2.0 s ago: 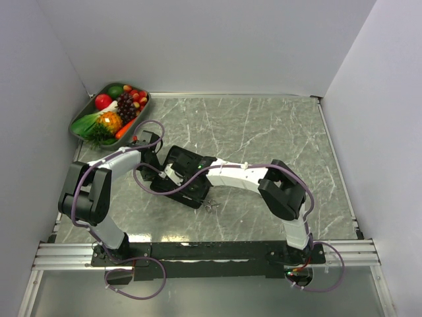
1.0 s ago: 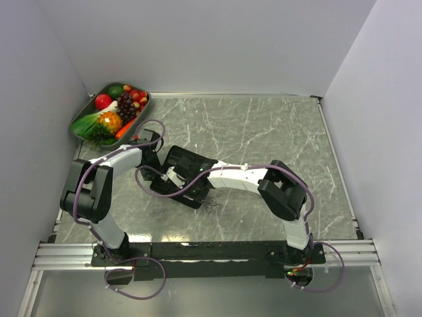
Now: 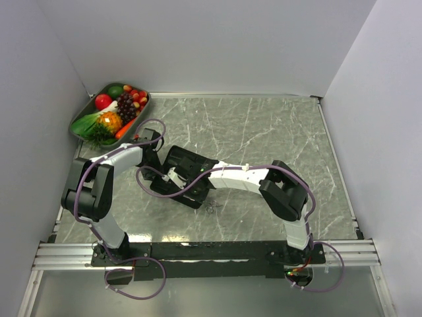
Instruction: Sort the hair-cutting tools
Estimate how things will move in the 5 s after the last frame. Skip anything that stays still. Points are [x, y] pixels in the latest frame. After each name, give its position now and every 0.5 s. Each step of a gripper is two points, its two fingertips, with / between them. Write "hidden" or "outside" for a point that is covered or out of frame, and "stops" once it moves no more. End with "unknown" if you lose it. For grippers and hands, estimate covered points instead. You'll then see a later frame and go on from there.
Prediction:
black zippered tool case: [183, 177] [183, 177] [183, 177] [183, 177] [183, 177] [183, 177] [183, 177] [196, 177] [202, 177] stops
silver hair scissors: [202, 201] [200, 201] [199, 200] [193, 198] [186, 196] [185, 197] [185, 196] [200, 198] [206, 198] stops
robot's left gripper: [154, 181]/[160, 178] [154, 181]/[160, 178] [154, 180]/[161, 178] [155, 181]/[161, 179] [155, 180]/[161, 178] [155, 180]/[161, 178] [155, 181]/[161, 179] [159, 180]/[165, 178] [172, 184]/[177, 181] stops
robot's right gripper: [199, 200]/[199, 200] [197, 200]/[197, 200] [195, 201]/[195, 201] [191, 198]/[191, 198] [185, 196]/[185, 196] [185, 197]/[185, 197] [183, 196]/[183, 196] [186, 196]/[189, 190] [205, 191]/[209, 184] [214, 205]/[217, 197] [219, 208]/[223, 200]

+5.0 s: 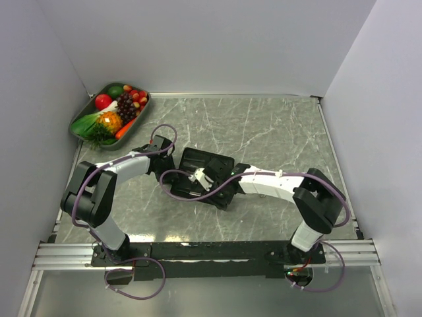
silver hair scissors: [206, 197] [206, 197] [206, 197] [206, 197] [205, 197] [203, 194] [200, 192] [198, 191] [196, 190] [196, 190] hidden
robot's left gripper: [172, 183]/[178, 181] [172, 183]/[178, 181] [173, 183]/[179, 181] [173, 183]/[179, 181] [173, 183]/[179, 181] [173, 183]/[179, 181] [173, 183]/[179, 181] [173, 183]/[178, 181] [173, 181]/[179, 179] [169, 181]/[177, 179] [186, 130]/[186, 130]
robot's right gripper: [219, 208]/[223, 200] [216, 199]/[221, 191] [217, 201]/[221, 194] [219, 202]/[221, 197] [218, 199]/[219, 197] [215, 198]/[216, 196] [210, 194]/[211, 192] [207, 194]/[208, 192] [205, 195]/[209, 187] [218, 190]/[225, 183] [221, 214]/[221, 214]

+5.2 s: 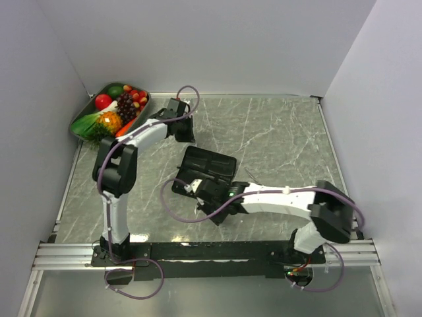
black zippered tool case: [204, 176] [204, 176] [204, 178] [205, 176] [205, 175] [209, 177] [212, 184] stops
silver hair scissors: hidden hidden hidden hidden [225, 180] [222, 176] [214, 171] stops
robot's left gripper: [195, 141]/[195, 141] [203, 144]/[203, 144] [198, 148]/[198, 148] [187, 155]/[187, 155] [179, 168]/[179, 168] [192, 192]/[192, 192] [196, 218]/[196, 218] [181, 202]/[187, 200] [172, 197]/[185, 192] [178, 209]/[191, 203] [182, 212]/[190, 208]
robot's right gripper: [213, 220]/[213, 220] [202, 222]/[202, 222] [210, 214]/[210, 214] [216, 200]/[216, 200] [234, 182]/[234, 182] [235, 167]/[235, 167] [217, 165]/[217, 165] [244, 156]/[252, 154] [257, 179]/[268, 176] [257, 181]/[266, 179] [260, 179]/[260, 179]

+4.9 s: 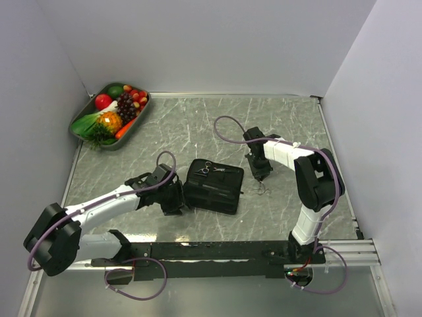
silver hair scissors: [212, 169] [218, 167] [222, 166] [223, 166] hidden hidden hidden hidden hidden hidden hidden
silver hair scissors: [259, 181] [260, 183] [255, 185] [249, 190] [245, 190] [242, 188] [238, 185] [230, 179] stops
robot's left gripper: [182, 213]/[191, 209] [178, 199]/[185, 196] [179, 187]/[185, 184] [174, 173]/[182, 170] [181, 171]/[188, 168] [184, 176]/[191, 173] stops
robot's right gripper: [259, 180]/[261, 179] [260, 179]/[260, 179] [254, 183]/[254, 183] [246, 187]/[246, 187] [245, 185]/[245, 185] [246, 189]/[246, 189] [240, 185]/[240, 185] [231, 179]/[231, 179] stops

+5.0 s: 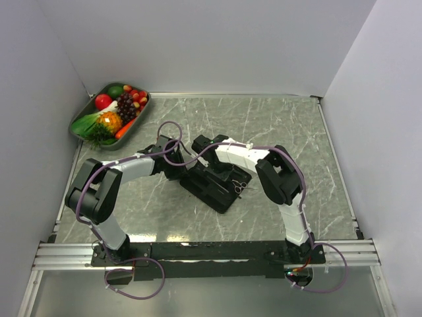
silver hair scissors: [229, 180] [228, 178] [228, 177] hidden [228, 178] [227, 178] [226, 175] [222, 172] stops
robot's left gripper: [183, 178]/[189, 175] [183, 178]/[189, 175] [183, 178]/[189, 175] [183, 178]/[190, 176] [183, 179]/[189, 177] [182, 180]/[189, 178] [182, 180]/[189, 178] [182, 180]/[188, 178] [180, 181]/[187, 178] [175, 165]/[184, 162] [180, 201]/[180, 201]
robot's right gripper: [230, 180]/[230, 180] [226, 179]/[227, 177] [220, 168]/[224, 163] [243, 191]/[247, 185] [240, 185]/[245, 180] [238, 185]/[242, 181] [235, 182]/[237, 179] [229, 179]/[231, 177] [227, 181]/[232, 176] [235, 163]/[243, 157] [248, 151]/[248, 151]

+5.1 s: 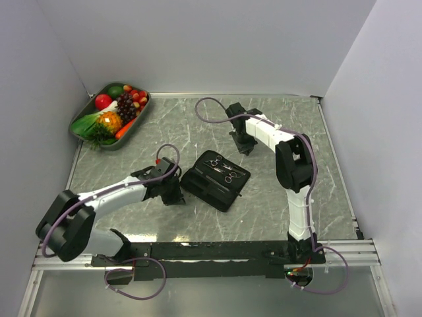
black zippered tool case: [215, 181] [215, 181] [211, 181] [202, 182] stops
silver hair scissors: [223, 165] [223, 166] [222, 170] [217, 174] [217, 174] [217, 174] [216, 175] [211, 176] hidden hidden hidden
silver hair scissors: [221, 172] [221, 172] [218, 176] [211, 180] [211, 180] [211, 180] [210, 180] [204, 181] hidden hidden hidden
robot's left gripper: [184, 202]/[184, 202] [194, 197]/[194, 197] [189, 181]/[189, 181] [187, 175]/[187, 175] [157, 178]/[157, 178] [166, 194]/[166, 194] [177, 186]/[177, 186] [183, 172]/[183, 172] [199, 175]/[199, 175] [202, 178]/[202, 178] [201, 180]/[201, 180]
robot's right gripper: [247, 154]/[247, 154] [244, 166]/[244, 166] [241, 176]/[241, 176] [231, 187]/[231, 187] [232, 187]/[232, 187] [238, 179]/[238, 179] [231, 178]/[231, 178] [220, 180]/[220, 180] [215, 185]/[215, 185] [226, 182]/[231, 181] [213, 180]/[220, 178]

